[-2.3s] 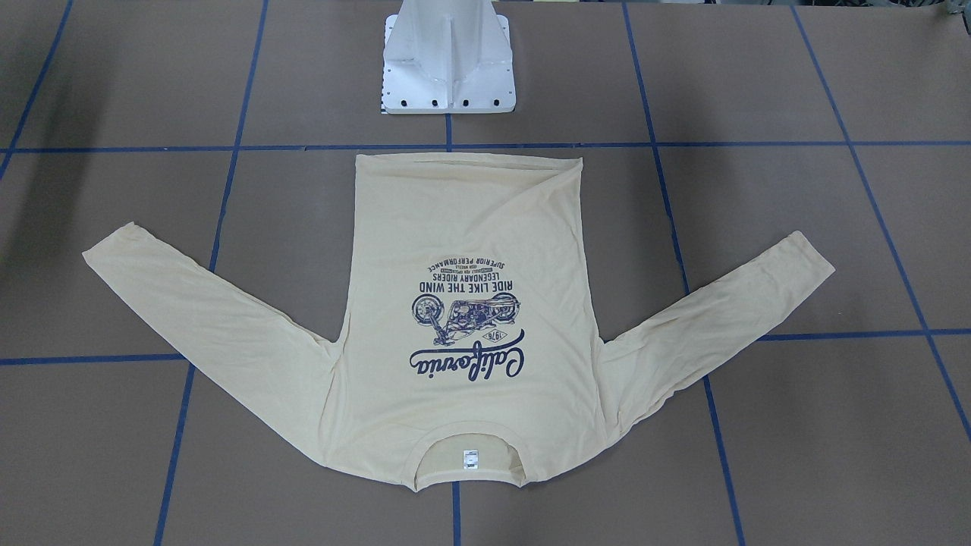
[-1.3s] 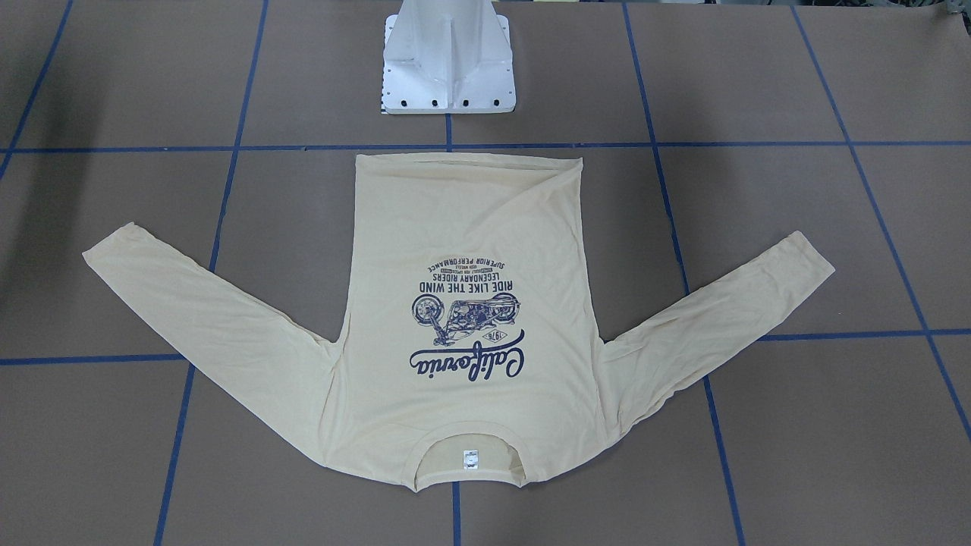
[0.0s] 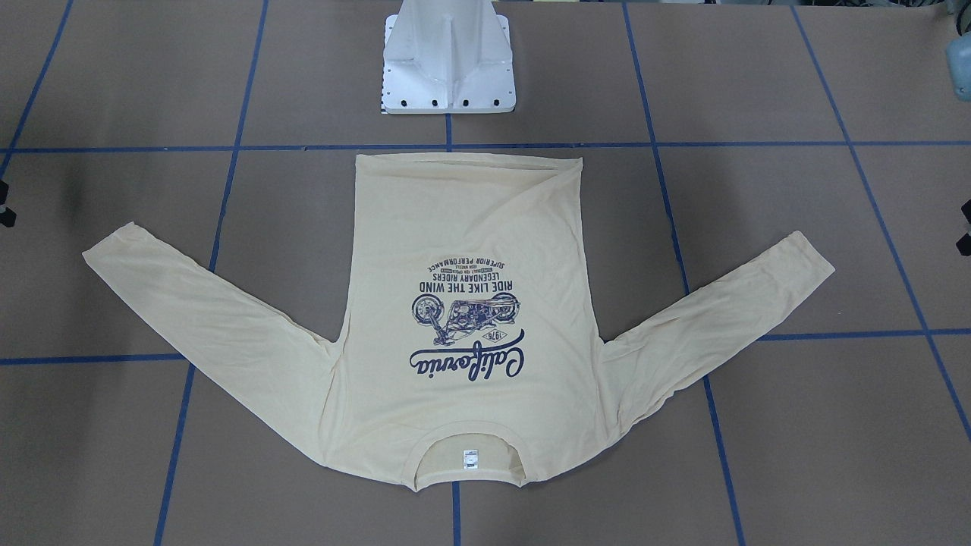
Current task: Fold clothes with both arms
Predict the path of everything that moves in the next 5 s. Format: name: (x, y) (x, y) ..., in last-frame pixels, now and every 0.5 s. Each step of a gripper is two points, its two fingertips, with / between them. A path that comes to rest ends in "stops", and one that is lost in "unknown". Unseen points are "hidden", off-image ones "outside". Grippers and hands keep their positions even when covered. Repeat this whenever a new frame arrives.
robot's right gripper: (11, 221)/outside (89, 241)/(32, 246) (109, 265)/(62, 267) (105, 273)/(74, 276) (99, 254)/(75, 256) (102, 250)/(82, 251) (103, 251)/(87, 252) (95, 252)/(88, 253) (85, 254)/(84, 254) (120, 248)/(120, 248) (231, 258)/(230, 258)

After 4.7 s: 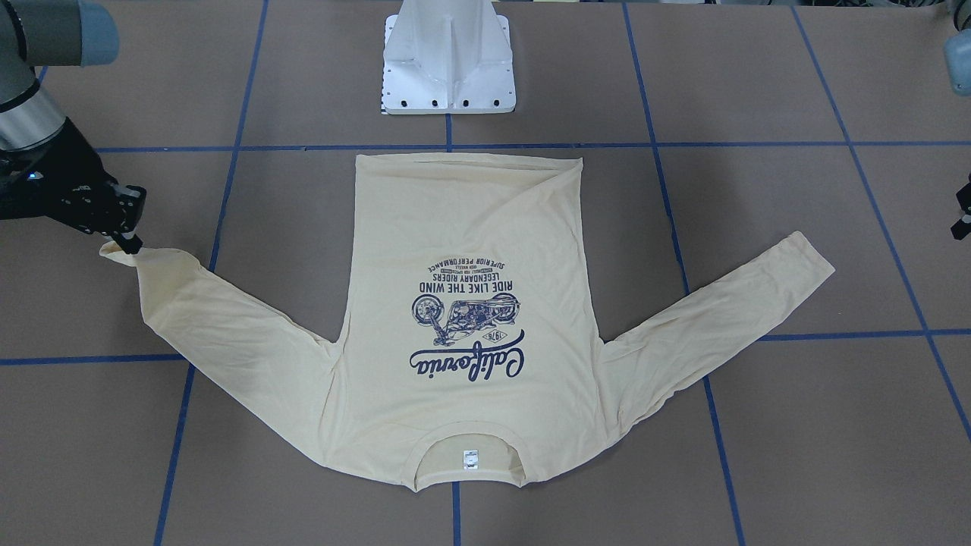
cream long-sleeve printed shirt: (464, 329) (477, 331) (488, 333) (498, 334) (501, 332) stops
robot's left gripper: outside/(959, 238) outside/(958, 239) outside/(959, 240) outside/(958, 239) outside/(960, 238) outside/(960, 238) outside/(959, 240) outside/(957, 239) outside/(950, 242) outside/(946, 241) outside/(919, 240)
robot's right gripper: (161, 253)/(161, 253) (287, 272)/(287, 272) (415, 329)/(414, 329) (520, 358)/(519, 358) (578, 355)/(578, 355) (615, 338)/(614, 338) (647, 334)/(595, 334) (586, 347)/(514, 346) (422, 372)/(346, 364) (228, 389)/(164, 378) (65, 332)/outside

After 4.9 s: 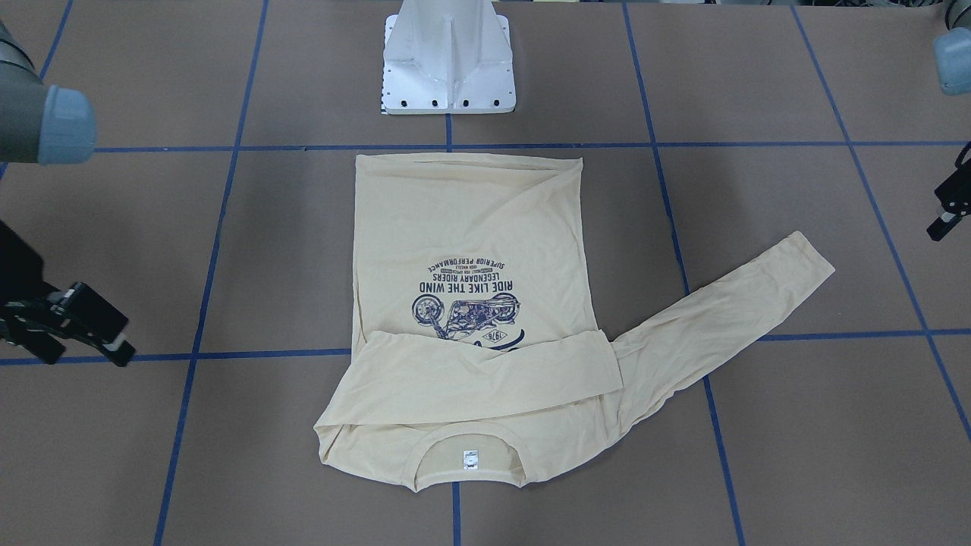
robot's left gripper: outside/(931, 239) (925, 255)/(864, 241) (872, 247)/(820, 242) (844, 248)/(799, 246) (833, 249)/(796, 247) (819, 248)/(785, 245) (804, 247)/(781, 245) (800, 247)/(784, 245) (789, 244)/(788, 244) (760, 243)/(760, 243) (671, 253)/(670, 253)
robot's right gripper: (106, 352)/(40, 351) outside outside stops

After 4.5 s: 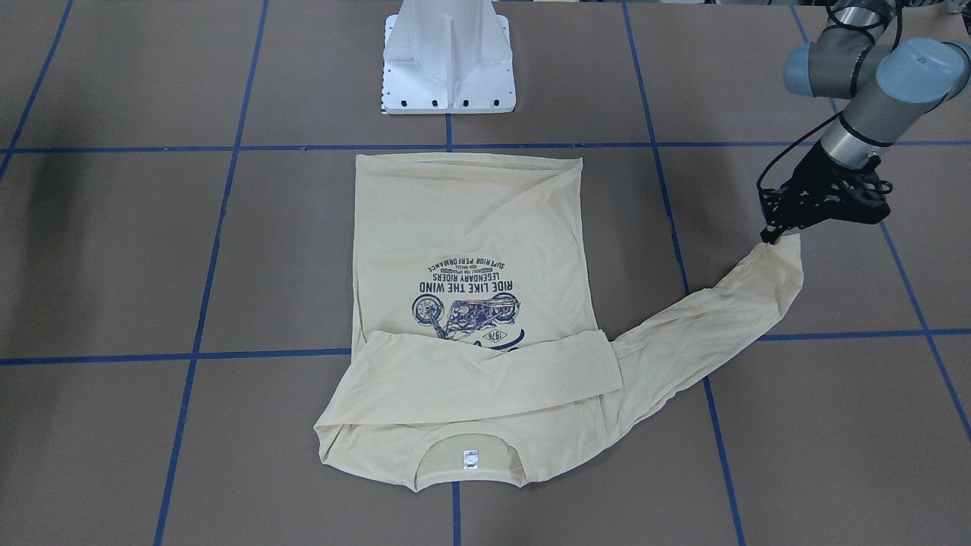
cream long-sleeve printed shirt: (502, 329) (494, 329) (485, 329) (479, 329) stops
robot's left gripper: (766, 242)/(766, 242) (678, 253)/(677, 253) (594, 270)/(593, 270) (492, 309)/(491, 309) (399, 323)/(398, 323) (353, 331)/(340, 336) (353, 314)/(290, 333) (443, 277)/(381, 279) (574, 232)/(519, 221) (631, 213)/(581, 199) (626, 199)/(581, 188)
robot's right gripper: outside outside outside outside outside outside outside (16, 257)/outside (161, 212)/(104, 217) (259, 165)/(207, 166) (298, 151)/(248, 152)

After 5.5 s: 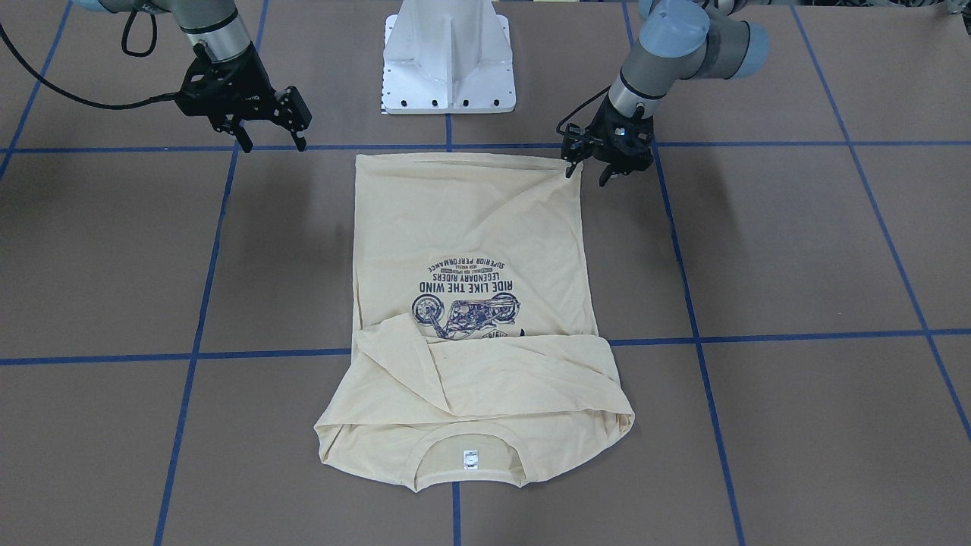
cream long-sleeve printed shirt: (473, 326) (473, 326) (473, 326) (473, 326) (473, 326) (473, 326) (473, 326) (473, 326) (473, 326) (473, 326) (473, 305)
robot's left gripper: (600, 184)/(569, 176) (588, 173)/(563, 166) (584, 172)/(568, 168) (575, 169)/(575, 169) (572, 167)/(572, 167) (571, 164)/(570, 164) (571, 164)/(571, 164) (571, 164)/(571, 164) (572, 164)/(571, 164) (571, 163)/(571, 163) (568, 156)/(568, 155)
robot's right gripper: (302, 150)/(253, 151) (303, 149)/(254, 151) (304, 149)/(255, 151) (312, 150)/(263, 151) (358, 156)/(311, 153) (379, 161)/(341, 158) (376, 166)/(345, 163) (376, 166)/(348, 163) (376, 166)/(349, 163) (371, 165)/(364, 165) (368, 163)/(368, 163)

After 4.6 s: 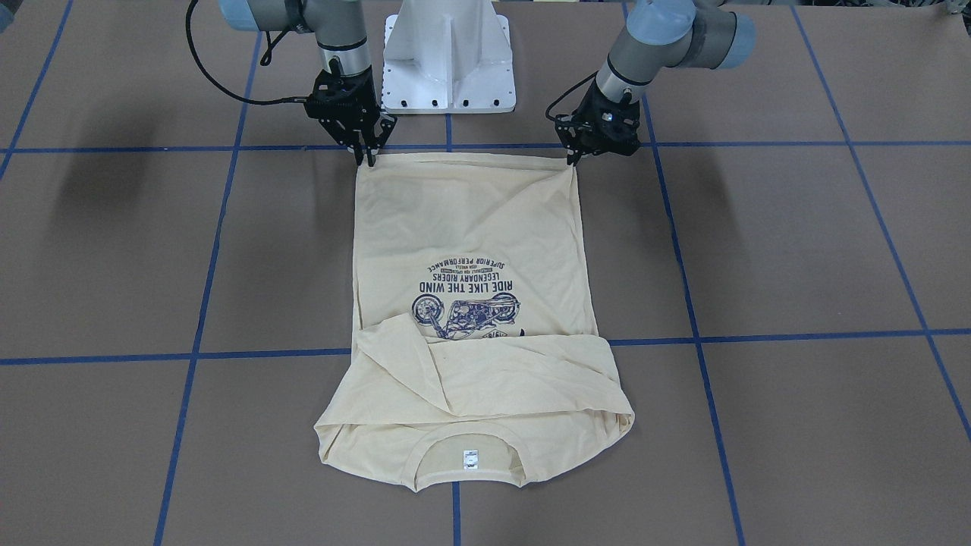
cream long-sleeve printed shirt: (473, 326) (473, 300) (472, 273) (472, 240) (474, 207) (479, 232) (484, 255) stops
robot's left gripper: (571, 163)/(571, 163) (567, 149)/(566, 149) (557, 76)/(557, 76) outside (562, 68)/(562, 68) (580, 156)/(580, 156) (595, 194)/(595, 194) (599, 241)/(599, 241) (617, 266)/(617, 266) (624, 272)/(623, 272) (644, 272)/(607, 267)
robot's right gripper: (368, 165)/(367, 165) (368, 160)/(368, 160) (352, 107)/(351, 107) (338, 29)/(337, 30) (349, 96)/(348, 96) (364, 174)/(363, 174) (374, 219)/(373, 219) (376, 258)/(375, 258) (369, 290)/(368, 289) (361, 299)/(360, 299) (369, 303)/(342, 301)

